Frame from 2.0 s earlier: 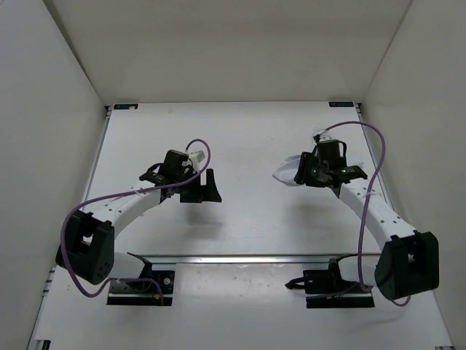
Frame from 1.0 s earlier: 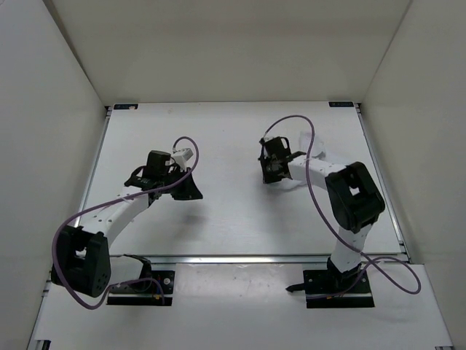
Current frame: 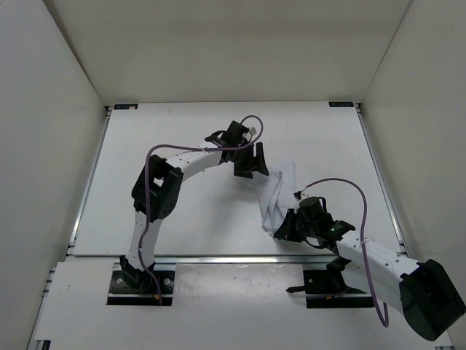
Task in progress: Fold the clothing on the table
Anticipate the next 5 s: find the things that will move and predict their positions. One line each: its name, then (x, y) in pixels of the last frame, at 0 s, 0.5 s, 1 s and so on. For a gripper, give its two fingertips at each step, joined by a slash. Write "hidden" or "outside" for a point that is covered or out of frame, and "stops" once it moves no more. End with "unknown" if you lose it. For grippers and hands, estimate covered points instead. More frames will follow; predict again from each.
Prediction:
white cloth: (273, 192) (273, 192) (274, 191) (273, 191) (268, 187) (260, 163) (243, 153) (239, 187) stops
robot's left gripper: (253, 177)/(268, 174) (276, 175)/(290, 172) (273, 181)/(282, 180) (273, 180)/(273, 180) (257, 166)/(257, 166) (240, 107)/(240, 107) (201, 186)/(203, 186) (195, 227)/(205, 225) (205, 221)/(205, 221) (202, 229)/(202, 229) (200, 192)/(200, 192)
robot's right gripper: (276, 235)/(278, 236) (274, 236)/(276, 236) (276, 234)/(278, 235) (279, 234)/(280, 234) (280, 234)/(282, 235) (289, 163)/(291, 163) (278, 186)/(284, 187) (282, 223)/(292, 228) (275, 221)/(277, 222) (277, 228)/(279, 228) (282, 195)/(284, 196)

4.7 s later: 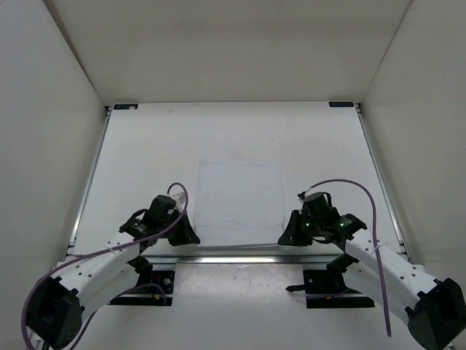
white cloth: (239, 203) (238, 183) (238, 170) (238, 170) (238, 170) (240, 174) (244, 186) (241, 177) (241, 176) (234, 175) (226, 174)
robot's left gripper: (199, 240)/(199, 240) (199, 156)/(205, 151) (192, 171)/(199, 166) (196, 155)/(202, 152) (205, 155)/(212, 153) (210, 154)/(210, 154) (210, 172)/(210, 172) (200, 161)/(201, 161) (189, 178)/(196, 175) (203, 196)/(204, 195) (209, 189)/(209, 189)
robot's right gripper: (279, 241)/(281, 242) (282, 148)/(289, 153) (284, 180)/(293, 186) (287, 163)/(293, 167) (277, 160)/(284, 163) (278, 162)/(279, 163) (282, 170)/(284, 170) (273, 145)/(276, 145) (289, 179)/(297, 183) (281, 179)/(282, 181) (248, 133)/(251, 133)

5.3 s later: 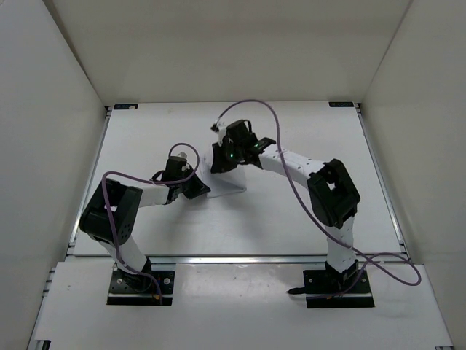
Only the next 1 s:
robot's left gripper: (208, 189)/(208, 189) (205, 193)/(208, 190) (187, 195)/(201, 185)
robot's right gripper: (212, 170)/(214, 169) (209, 197)/(213, 195) (248, 183)/(256, 183)

